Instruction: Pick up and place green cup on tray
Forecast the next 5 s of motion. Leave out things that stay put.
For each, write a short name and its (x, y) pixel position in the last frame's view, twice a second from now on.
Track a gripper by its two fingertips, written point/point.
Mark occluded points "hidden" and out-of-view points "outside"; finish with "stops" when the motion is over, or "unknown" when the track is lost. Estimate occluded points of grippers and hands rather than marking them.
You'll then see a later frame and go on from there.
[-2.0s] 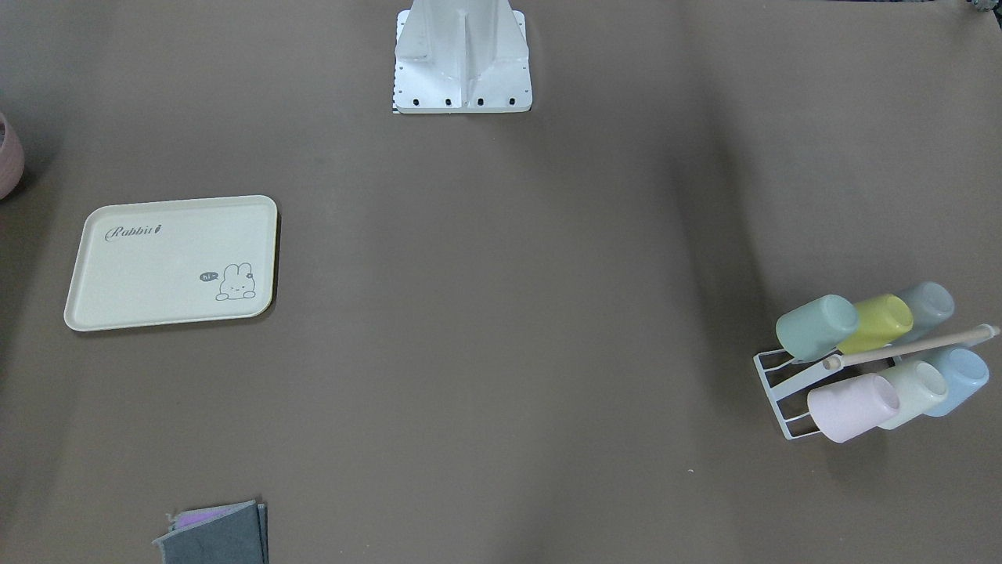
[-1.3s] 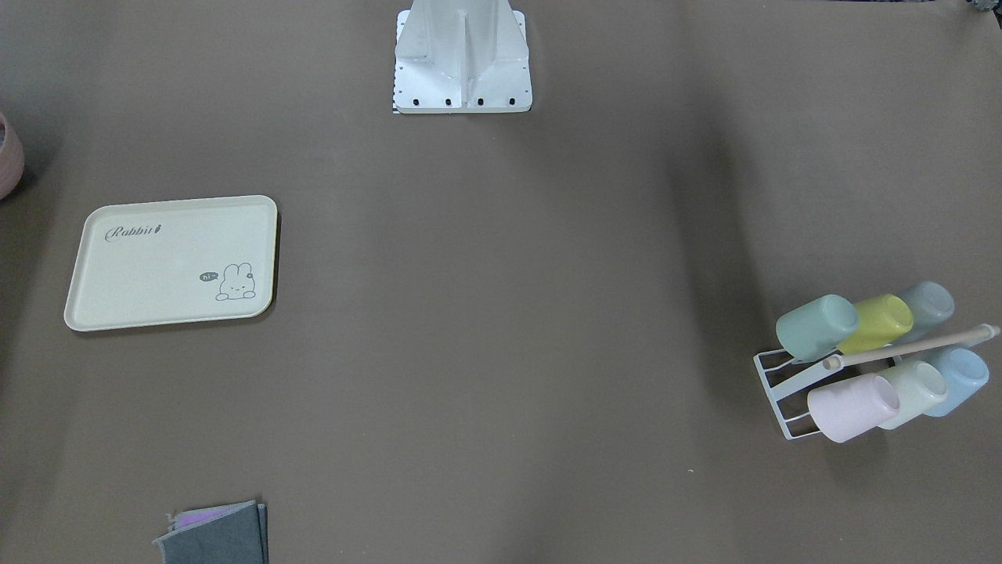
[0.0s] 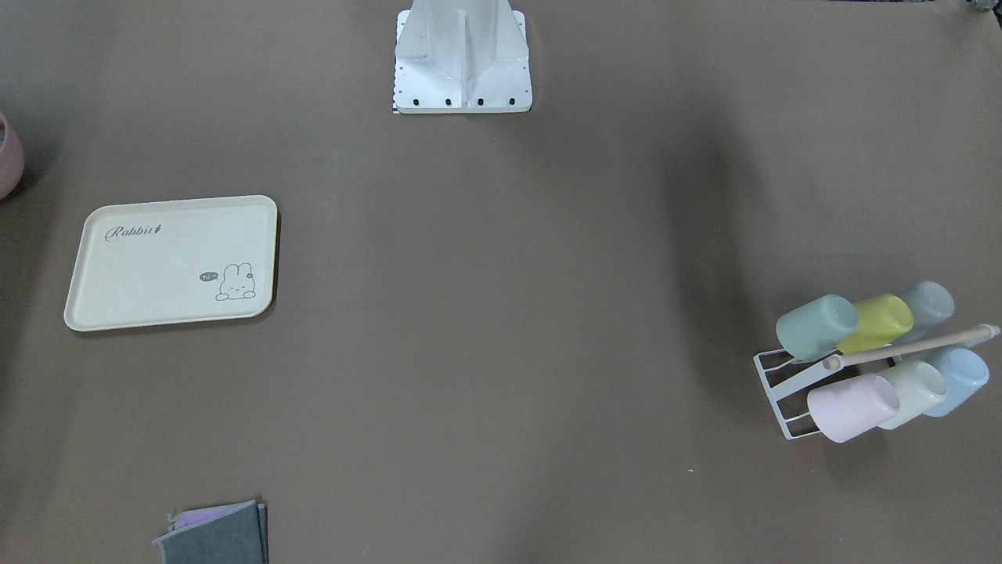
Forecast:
robot's left gripper: outside outside outside/(971, 215) outside/(946, 221) (958, 271)/(912, 240) (890, 298)/(886, 259) (827, 304)/(846, 265) (793, 302)/(818, 267) (797, 311)/(827, 277) (799, 319)/(831, 286) (794, 326)/(828, 294)
robot's right gripper: outside outside outside outside (1, 259)/outside (28, 280)/outside (77, 297)/(28, 300) (94, 294)/(46, 298) (91, 293)/(57, 296) (90, 292)/(63, 294) (85, 292)/(76, 293)

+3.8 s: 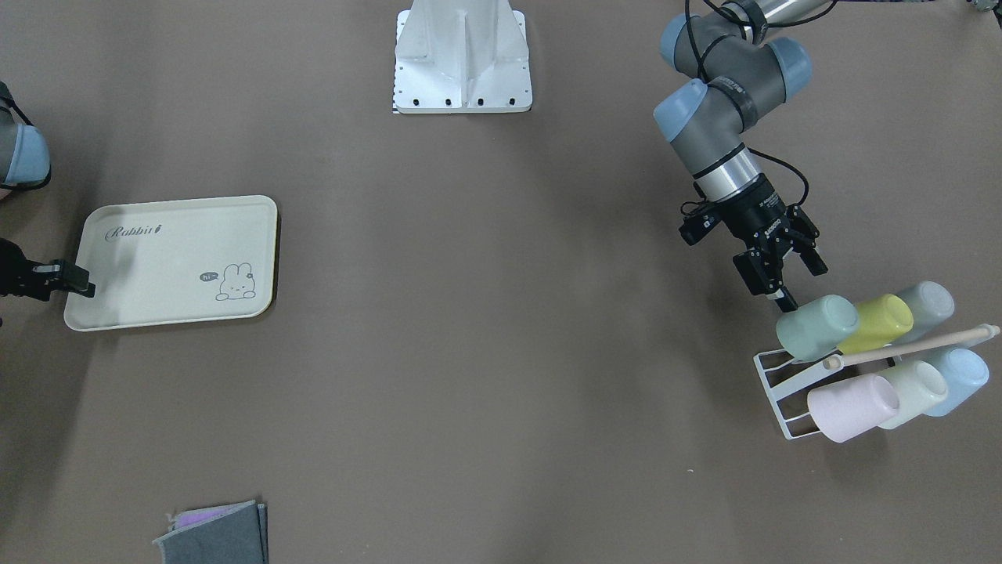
cream rabbit tray: (172, 262) (174, 263) (176, 264) (182, 264) (196, 260) (268, 281) (345, 303) (398, 305) (434, 295) (471, 284) (476, 270)
robot's left gripper: (793, 308)/(821, 275) (801, 315)/(832, 281) (795, 324)/(828, 292) (794, 331)/(827, 299) (795, 335)/(828, 303) (796, 338)/(830, 306) (794, 343)/(831, 312) (795, 349)/(833, 318) (803, 352)/(840, 321) (805, 353)/(841, 323) (812, 354)/(839, 331)
robot's right gripper: (94, 293)/(51, 297) (88, 292)/(61, 294) (90, 292)/(68, 294) (83, 291)/(80, 291) (95, 285)/(92, 286) (146, 297)/(143, 298) (234, 325)/(231, 326) (319, 347)/(316, 347) (376, 350)/(373, 350) (396, 324)/(393, 324) (379, 289)/(376, 289)

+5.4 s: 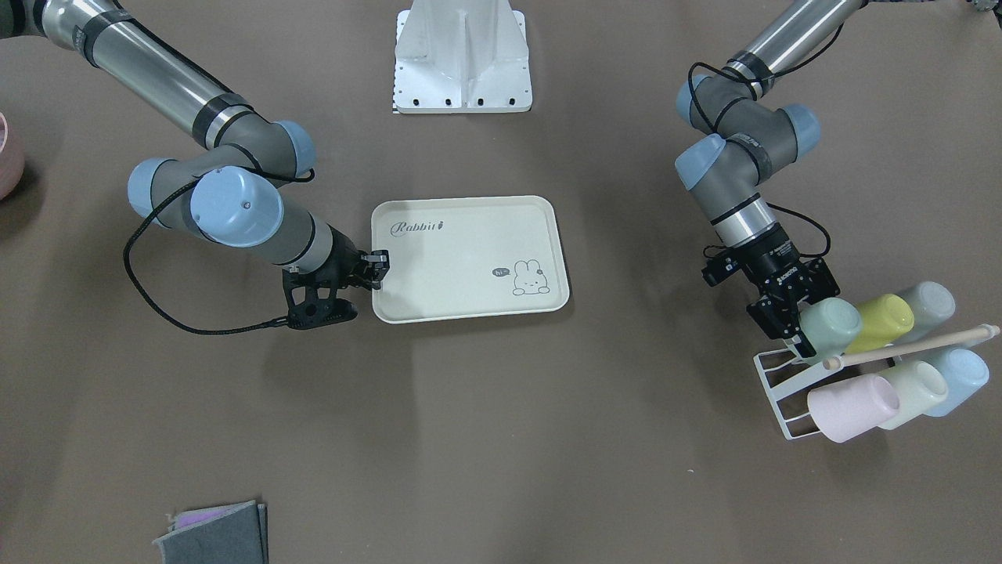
green cup: (824, 329) (824, 329) (825, 327) (833, 322) (846, 313) (865, 297) (879, 290) (880, 301) (861, 296) (830, 287) (764, 264)
robot's left gripper: (812, 354)/(839, 332) (812, 353)/(839, 331) (809, 352)/(838, 331) (821, 344)/(851, 324) (831, 338)/(863, 318) (849, 325)/(883, 304) (859, 310)/(892, 293) (865, 324)/(882, 310) (866, 320)/(856, 310) (840, 308)/(818, 303) (811, 295)/(772, 293)
robot's right gripper: (380, 286)/(377, 287) (382, 286)/(371, 289) (368, 297)/(319, 306) (229, 330)/(170, 341) (19, 333)/outside outside outside outside outside outside outside

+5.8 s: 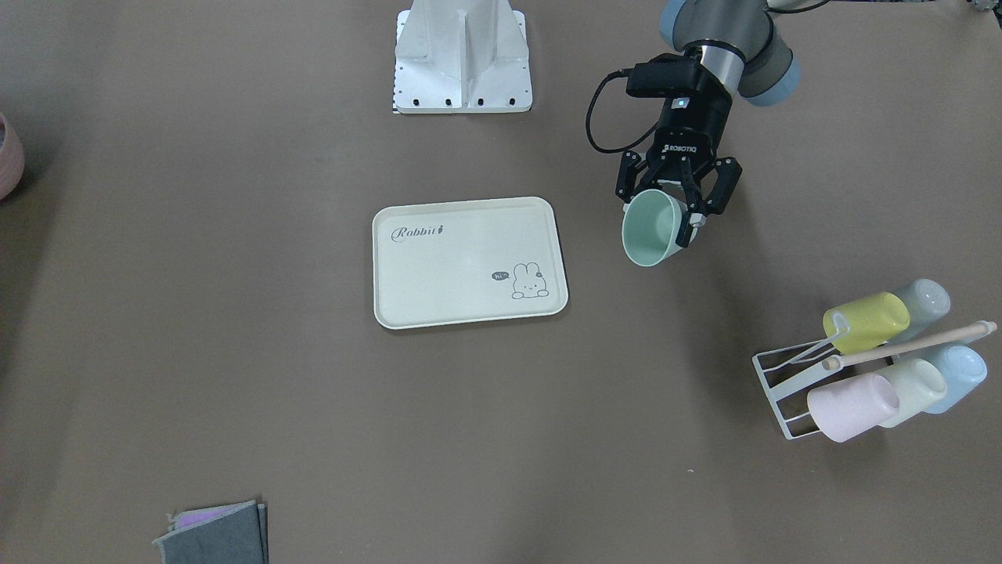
green cup: (658, 226) (646, 204) (637, 197) (616, 203) (589, 216) (564, 234) (540, 255) (516, 276) (492, 274) (471, 259) (460, 248)
robot's left gripper: (680, 245)/(633, 237) (669, 222)/(622, 216) (660, 215)/(614, 210) (641, 215)/(597, 211) (610, 231)/(568, 224) (565, 252)/(524, 240) (551, 282)/(511, 268) (531, 302)/(492, 284) (502, 295)/(468, 273) (474, 279)/(448, 253) (461, 267)/(442, 240)

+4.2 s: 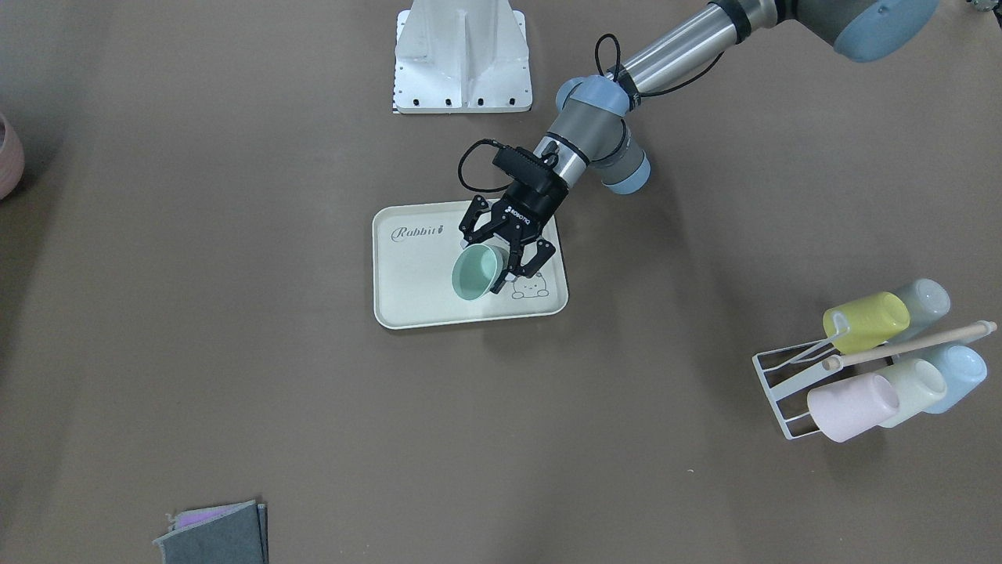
green cup: (482, 269) (462, 251) (461, 249) (466, 251) (493, 249) (519, 248) stops
robot's left gripper: (490, 289)/(460, 266) (464, 270)/(443, 243) (462, 267)/(443, 240) (469, 271)/(449, 244) (480, 271)/(460, 244) (531, 266)/(501, 231) (535, 255)/(505, 220) (534, 233)/(500, 196) (574, 259)/(531, 223) (622, 307)/(569, 273) (697, 304)/(635, 271)

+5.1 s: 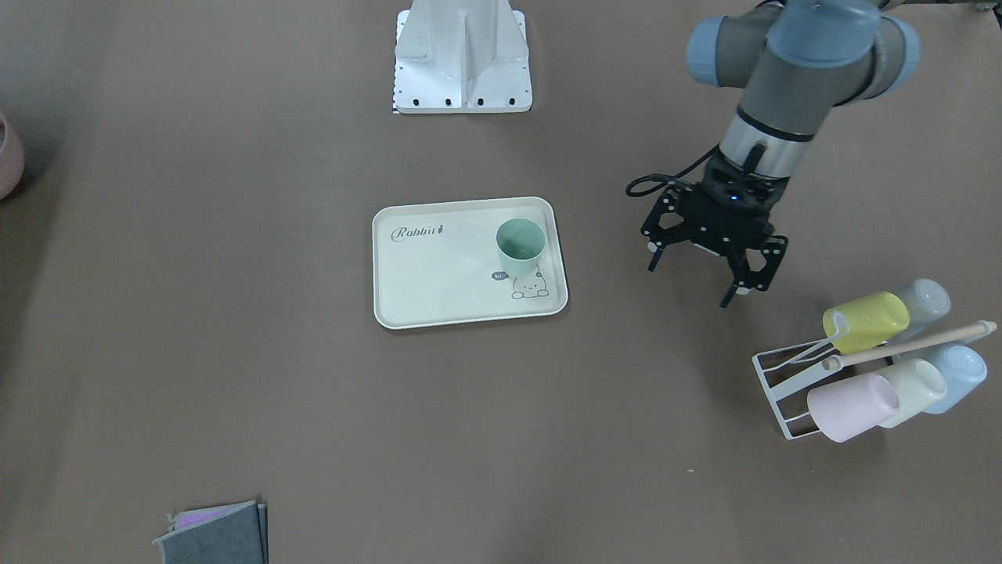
robot's left gripper: (720, 301)/(656, 269) (922, 288)/(848, 268) outside/(996, 243) outside outside outside outside outside outside stops

